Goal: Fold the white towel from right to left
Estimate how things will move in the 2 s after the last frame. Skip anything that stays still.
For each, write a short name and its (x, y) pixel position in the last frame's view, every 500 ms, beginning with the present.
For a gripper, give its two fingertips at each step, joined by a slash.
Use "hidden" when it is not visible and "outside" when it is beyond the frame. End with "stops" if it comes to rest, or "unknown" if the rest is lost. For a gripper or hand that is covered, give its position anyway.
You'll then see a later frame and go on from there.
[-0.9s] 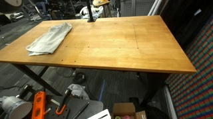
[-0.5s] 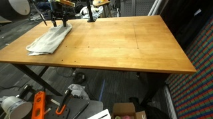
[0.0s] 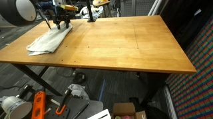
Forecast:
gripper: (68, 28)/(60, 30) (70, 29)/(63, 31) (72, 30)/(65, 32) (75, 28)/(68, 30) (76, 22)/(69, 24)

